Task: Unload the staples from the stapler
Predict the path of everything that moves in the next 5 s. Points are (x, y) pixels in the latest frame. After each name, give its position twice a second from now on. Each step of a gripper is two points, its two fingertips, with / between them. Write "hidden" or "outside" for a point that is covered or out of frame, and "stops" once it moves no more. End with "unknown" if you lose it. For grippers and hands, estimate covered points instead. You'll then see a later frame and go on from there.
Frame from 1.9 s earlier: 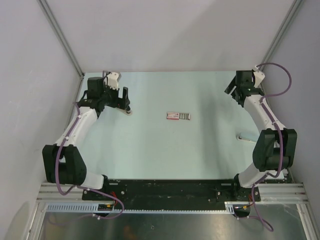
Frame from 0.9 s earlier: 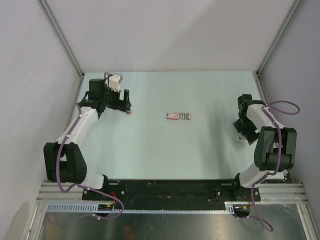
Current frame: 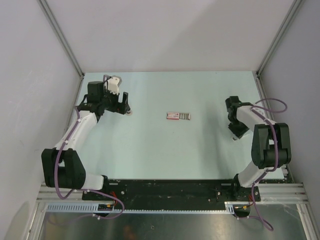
light blue stapler: (242, 135) (198, 132) (152, 135) (135, 126) (129, 119) (129, 120) (127, 120) (125, 121) (125, 123) (131, 130) (131, 132)
robot's left gripper: (114, 102)/(129, 107) (111, 105)/(126, 109) (105, 109)/(121, 112) (113, 117)/(126, 123) (121, 122)/(131, 130) (123, 127)/(130, 135) (123, 129)/(129, 135) (123, 130)/(126, 133) (123, 135)/(124, 137) (115, 136)/(115, 136) (113, 135)/(117, 140)
robot's right gripper: (236, 134)/(240, 137) (195, 134)/(199, 135) (150, 139)/(154, 138) (134, 126)/(139, 126) (128, 121)/(133, 122) (131, 124)/(135, 124) (126, 124)/(130, 125) (125, 125)/(129, 125) (125, 130)/(129, 130) (134, 139)/(138, 139) (134, 141)/(139, 141)

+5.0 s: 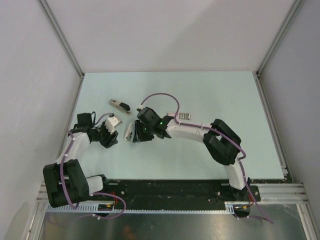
robot's left gripper: (113, 136)/(118, 142) (120, 135)/(125, 148) (125, 134)/(128, 146) (126, 136)/(128, 142) (124, 138)/(124, 139) (116, 129)/(116, 129) (115, 129)/(115, 130) (118, 123)/(123, 134) (102, 111)/(112, 121) (101, 114)/(110, 122) (101, 116)/(110, 124)
robot's right gripper: (134, 141)/(139, 141) (135, 146)/(139, 145) (137, 145)/(142, 144) (137, 146)/(141, 146) (133, 149)/(137, 149) (130, 145)/(133, 143) (133, 145)/(137, 143) (130, 139)/(134, 137) (132, 132)/(132, 132) (131, 125)/(132, 125) (129, 112)/(141, 104)

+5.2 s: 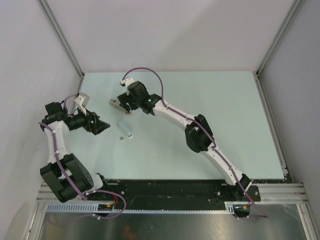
beige and black stapler: (121, 106) (121, 106) (120, 106) (120, 106) (127, 110) (146, 121) (155, 128) (155, 128) (155, 128) (154, 122) (153, 114)
robot's left gripper: (100, 118)/(110, 125) (101, 124)/(112, 128) (99, 124)/(111, 126) (98, 124)/(111, 127) (100, 123)/(112, 127) (114, 120)/(126, 126) (118, 108)/(131, 114) (115, 108)/(129, 112) (118, 108)/(131, 114) (130, 120)/(141, 126) (144, 125)/(153, 133)
robot's right gripper: (124, 108)/(136, 101) (120, 112)/(129, 105) (123, 107)/(126, 105) (121, 109)/(126, 105) (127, 109)/(129, 108) (152, 123)/(155, 122) (155, 128)/(165, 125) (151, 128)/(160, 125) (157, 132)/(160, 130) (157, 126)/(161, 125) (154, 116)/(158, 116)

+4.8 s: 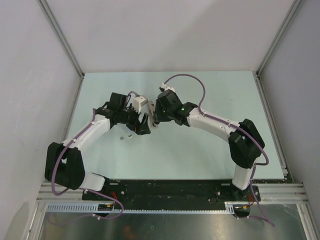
beige and black stapler: (153, 114) (154, 114) (154, 114) (154, 114) (155, 115) (159, 120) (163, 123) (165, 123) (164, 108) (156, 102) (153, 105)
robot's left gripper: (141, 125)/(150, 132) (147, 124)/(154, 130) (150, 127)/(152, 128) (148, 127)/(148, 127) (142, 123)/(142, 123) (144, 119)/(144, 119) (144, 116)/(144, 116) (144, 116)/(144, 116) (156, 122)/(156, 123) (137, 110)/(146, 118) (126, 105)/(135, 111)
robot's right gripper: (155, 117)/(159, 117) (154, 120)/(158, 120) (154, 121)/(158, 121) (156, 123)/(159, 123) (156, 125)/(160, 125) (162, 134)/(166, 133) (167, 139)/(170, 138) (169, 142)/(172, 141) (162, 120)/(165, 120) (157, 114)/(161, 113) (155, 114)/(159, 113)

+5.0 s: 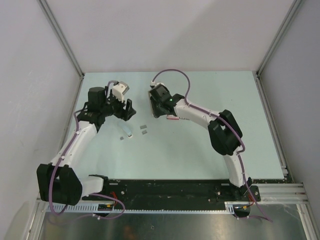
beige and black stapler: (154, 104) (152, 109) stops
red and white staple box: (178, 116) (178, 116) (178, 116) (178, 116) (178, 116) (179, 118) (185, 129) stops
robot's right gripper: (155, 114)/(159, 113) (153, 116)/(157, 115) (153, 112)/(160, 110) (174, 106)/(183, 106) (176, 109)/(183, 108) (176, 114)/(181, 113) (173, 128)/(179, 128) (177, 115)/(184, 115) (182, 112)/(189, 112) (186, 114)/(191, 114) (189, 120)/(194, 120)

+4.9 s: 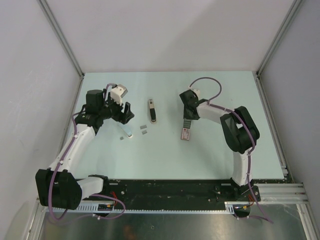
red and white staple box: (186, 129) (183, 141) (177, 144) stops
robot's left gripper: (123, 108)/(134, 115) (123, 108)/(134, 115) (124, 108)/(134, 115) (126, 109)/(138, 118) (130, 112)/(141, 122) (138, 119)/(146, 128) (142, 118)/(147, 127) (142, 118)/(147, 128) (142, 120)/(148, 131) stops
robot's right gripper: (188, 118)/(193, 118) (190, 129)/(194, 130) (191, 144)/(194, 145) (193, 144)/(196, 145) (183, 134)/(186, 134) (185, 122)/(190, 123) (191, 121)/(194, 122) stops

